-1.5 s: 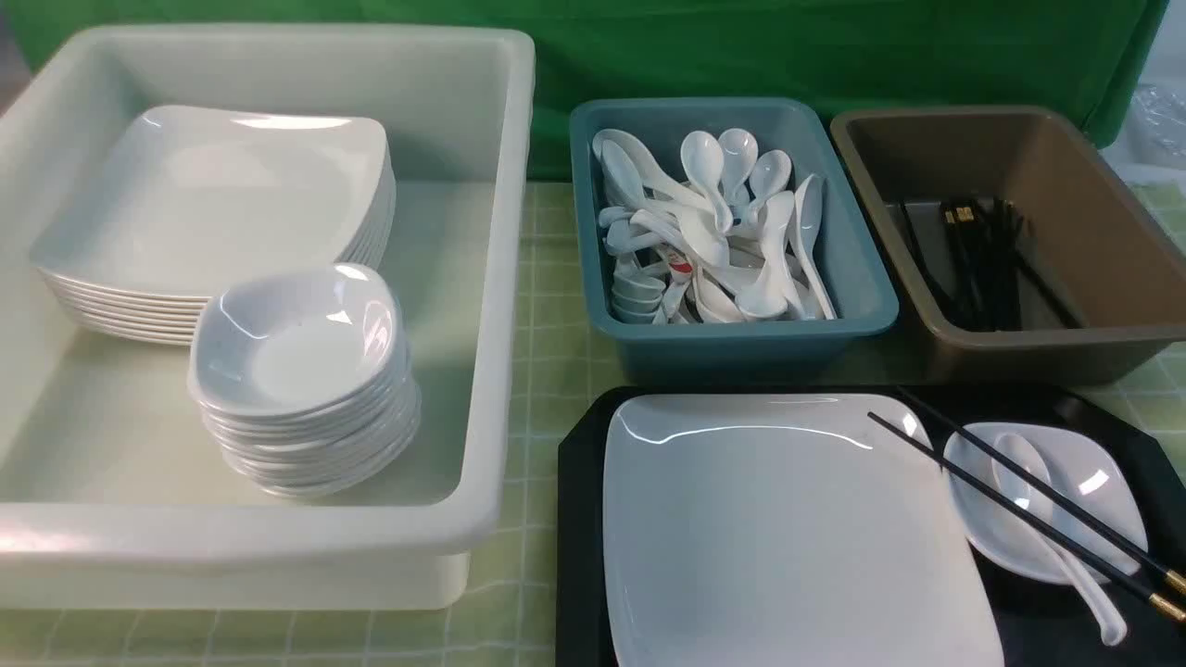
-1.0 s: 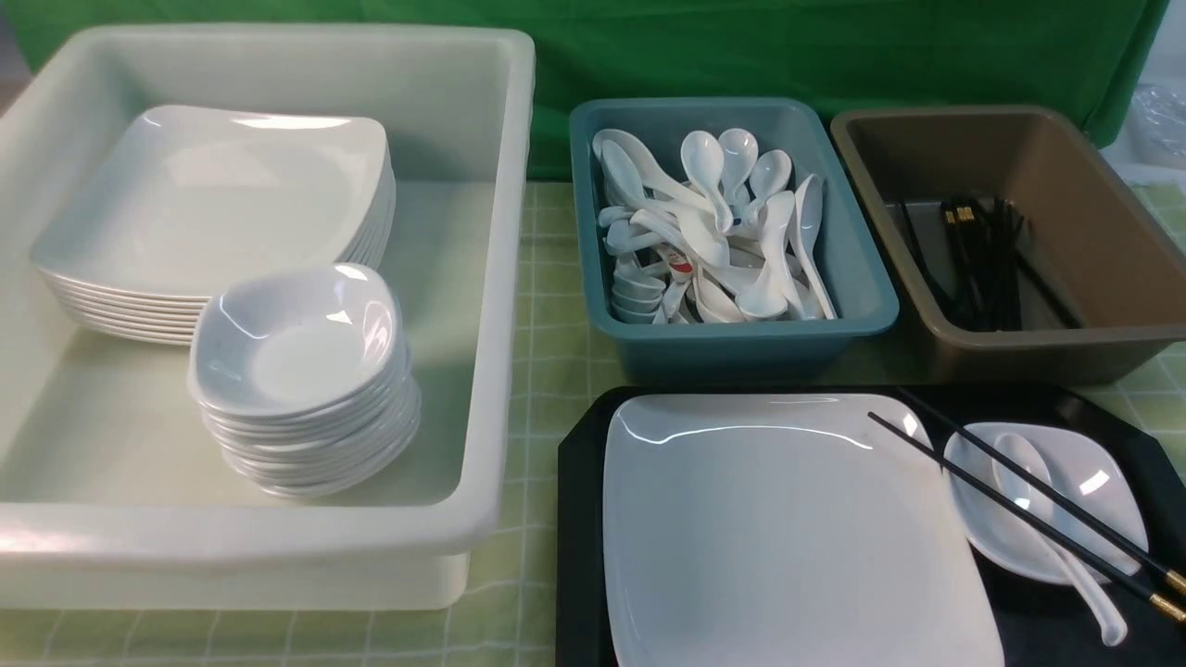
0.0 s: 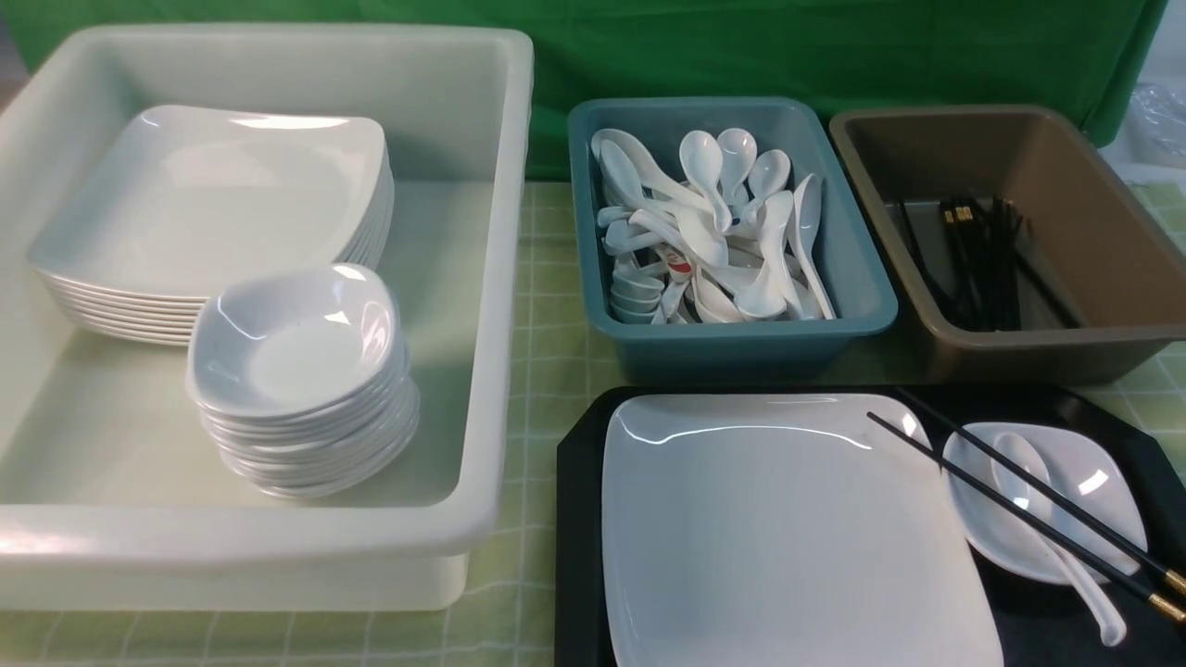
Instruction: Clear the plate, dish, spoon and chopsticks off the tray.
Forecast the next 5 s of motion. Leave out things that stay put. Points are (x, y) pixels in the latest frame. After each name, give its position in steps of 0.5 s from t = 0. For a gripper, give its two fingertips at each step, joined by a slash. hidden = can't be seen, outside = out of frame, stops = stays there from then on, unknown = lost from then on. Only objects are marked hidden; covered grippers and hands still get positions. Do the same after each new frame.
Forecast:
black chopstick with gold band: (1030, 519) (1030, 519) (1030, 519) (1030, 519) (1033, 518) (1036, 518) (1040, 517) (1050, 512) (1045, 487) (995, 359) (1009, 185)
black chopstick with gold band: (1049, 493) (1049, 493) (1049, 493) (1049, 493) (1049, 493) (1049, 493) (1049, 493) (1053, 495) (1041, 475) (983, 341) (1002, 155)
white soup spoon: (1051, 526) (1051, 526) (1051, 526) (1051, 526) (1052, 527) (1055, 528) (1058, 530) (1069, 531) stops
robot's left gripper: outside (184, 393)/(187, 394) (353, 391)/(356, 393) (355, 406)/(358, 409) (288, 460)/(291, 464) (288, 461)/(291, 465) (288, 461)/(291, 465) (288, 461)/(291, 465) (288, 461)/(291, 465) (262, 345)/(265, 348) (262, 338)/(266, 341)
robot's right gripper: outside outside outside (1103, 525)/(1139, 504) (1070, 540)/(1138, 502) (1023, 536)/(1085, 497) (1030, 530)/(1077, 500) (1048, 519)/(1061, 510) (1063, 518)/(1070, 512) (959, 288)/(967, 285) (980, 174)/(1002, 179)

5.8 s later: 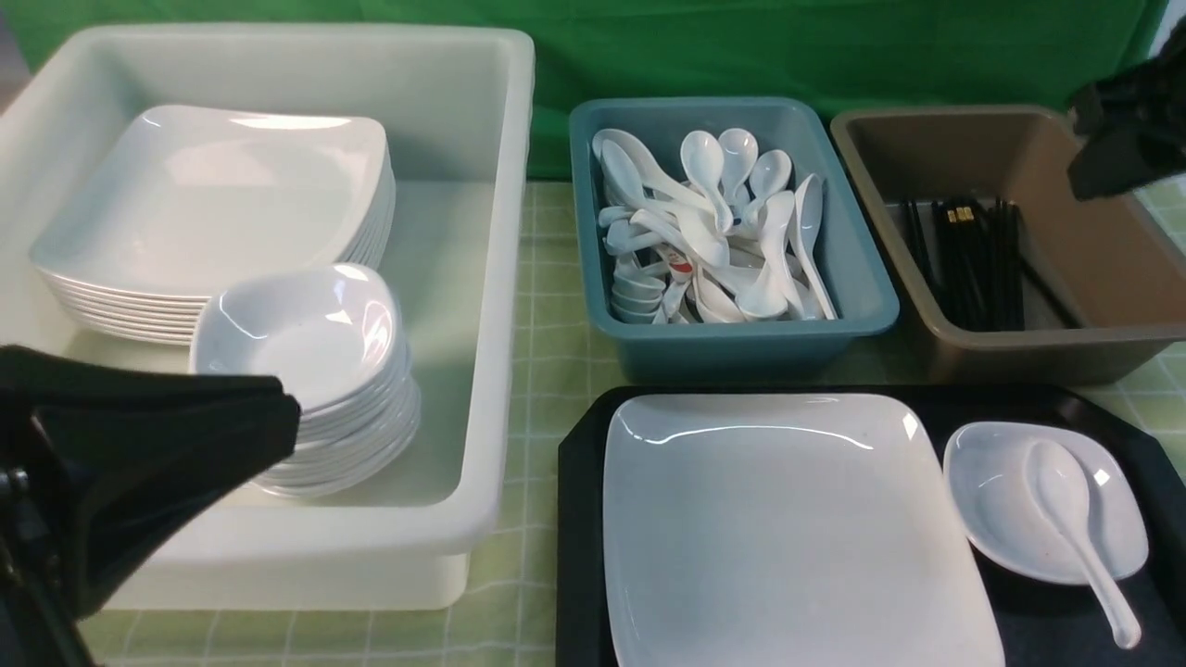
white soup spoon: (1079, 532) (1077, 536) (1080, 540) (1054, 464) (869, 173) (765, 237) (765, 237) (765, 237) (765, 237) hidden (765, 237)
small white dish: (1045, 502) (1045, 502) (1046, 502) (1049, 504) (1049, 504) (1049, 504) (1049, 504) (1050, 501) (1043, 474) (576, 295) (302, 282)
robot's left gripper: (275, 405)/(279, 409) (290, 451)/(294, 456) (292, 453)/(296, 458) (291, 420)/(294, 424) (251, 292)/(255, 296) (258, 311)/(262, 314) (272, 353)/(275, 357) (287, 384)/(291, 388) (280, 385)/(283, 389) outside outside
robot's right gripper: (1077, 180)/(1101, 179) (1092, 529)/(1158, 528) (1028, 525)/(1086, 524) (1033, 496)/(1082, 490) (830, 135)/(871, 137) (842, 213)/(886, 201) (1058, 591)/(1105, 539) (1017, 583)/(1045, 536) (1031, 572)/(1038, 564) (466, 186)/(474, 176) (246, 378)/(252, 363)

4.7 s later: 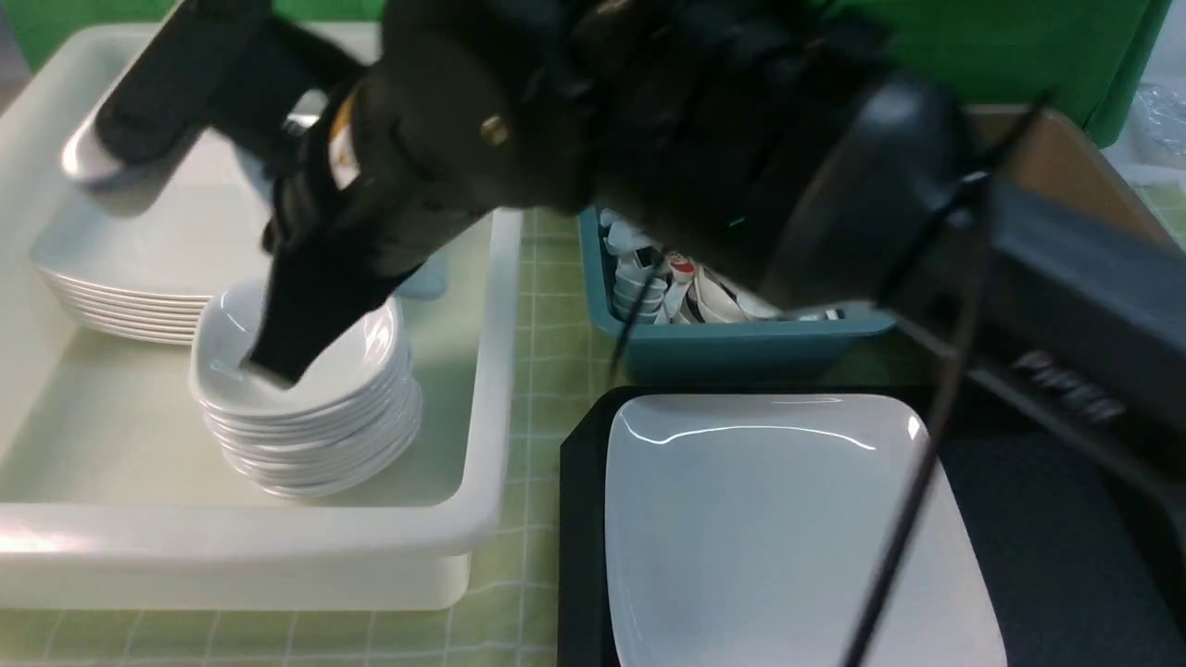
small white dish: (343, 209) (274, 330) (291, 332) stops
large white square plate: (793, 545) (793, 545) (793, 545) (793, 545) (797, 546) (808, 550) (819, 553) (605, 377) (334, 155) (188, 116) (174, 167)
robot's left gripper: outside outside (79, 534)/(83, 538) (546, 642)/(547, 647) (646, 657)/outside (669, 650)/outside outside (747, 647)/(747, 656) (409, 64)/(413, 71) (261, 162)/(263, 166) (277, 185)/(286, 201)
robot's right gripper: (292, 277)/(298, 267) (263, 392)/(286, 334) (448, 198)/(473, 165) (1065, 514)/(1077, 498) outside outside outside outside outside outside (1182, 420)/outside

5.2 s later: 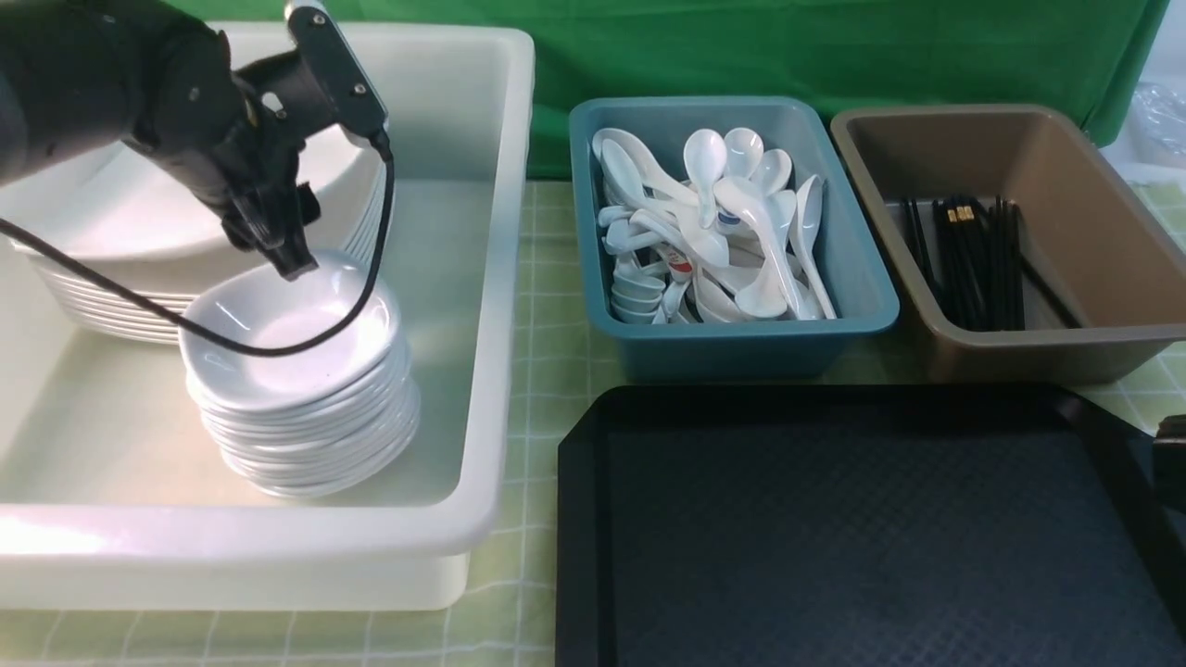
large white square plate: (182, 180) (197, 186) (212, 193) stops
robot's left gripper: (271, 181)/(297, 228) (239, 111)/(295, 184) (131, 113)/(133, 114) outside (8, 317)/(11, 318) (9, 318)/(12, 320) (11, 320)/(14, 321) (11, 320)/(14, 321) (11, 320)/(14, 321) outside outside
robot's right gripper: (1170, 447)/(1175, 441) (1171, 458)/(1176, 452) (1172, 445)/(1179, 435) (1169, 444)/(1180, 428) outside outside outside outside outside stops

